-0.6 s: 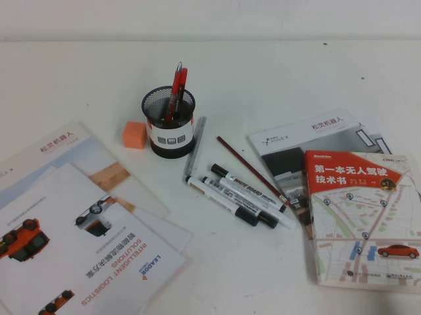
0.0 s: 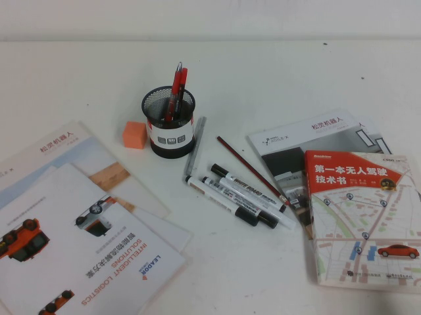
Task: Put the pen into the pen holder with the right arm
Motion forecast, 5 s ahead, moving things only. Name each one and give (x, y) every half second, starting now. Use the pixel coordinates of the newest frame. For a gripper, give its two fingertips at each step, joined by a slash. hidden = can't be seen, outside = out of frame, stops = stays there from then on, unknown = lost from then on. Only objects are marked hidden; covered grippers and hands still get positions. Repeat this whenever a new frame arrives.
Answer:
white marker with black cap: (222, 201) (222, 201) (222, 201) (222, 201) (222, 201) (222, 201) (221, 202) (219, 203) (212, 157) (195, 86) (160, 47)
black robot gripper: outside outside outside outside (335, 207)/(352, 219) (241, 199)/(258, 206) (201, 200)/(219, 204) (198, 207)/(216, 209) (194, 177)/(208, 167) (185, 128)/(192, 99) (155, 96)/(153, 54)

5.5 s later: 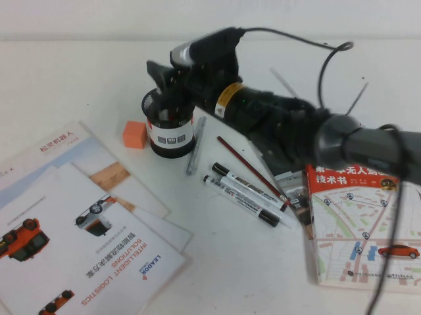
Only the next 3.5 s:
black robot gripper: (157, 106)/(149, 64) (257, 161)/(242, 91) (358, 265)/(337, 186) outside outside outside outside outside

